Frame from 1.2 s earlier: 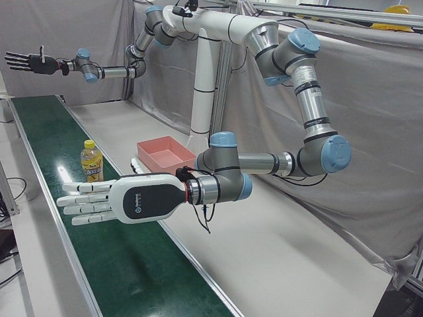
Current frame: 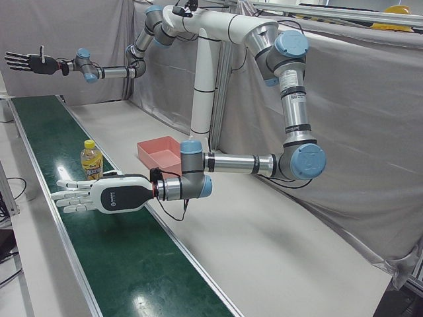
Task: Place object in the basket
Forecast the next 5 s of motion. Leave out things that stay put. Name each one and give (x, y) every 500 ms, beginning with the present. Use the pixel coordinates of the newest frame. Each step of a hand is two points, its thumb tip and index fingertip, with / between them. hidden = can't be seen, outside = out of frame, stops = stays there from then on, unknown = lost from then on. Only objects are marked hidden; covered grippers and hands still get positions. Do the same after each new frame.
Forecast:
tea bottle with yellow cap: (93, 168) (93, 168) (93, 168) (94, 164) (95, 160) (101, 152) (121, 136) (138, 138) (155, 140) (161, 142) (162, 146)
right white robot hand: (104, 174)/(57, 183) (111, 166)/(54, 179) (118, 159)/(50, 175) (113, 153)/(61, 164) (108, 146)/(71, 153) (109, 137)/(85, 140) (128, 123)/(107, 126) (143, 126)/(126, 129) (159, 129)/(144, 132) (166, 129)/(147, 135) (170, 129)/(145, 137)

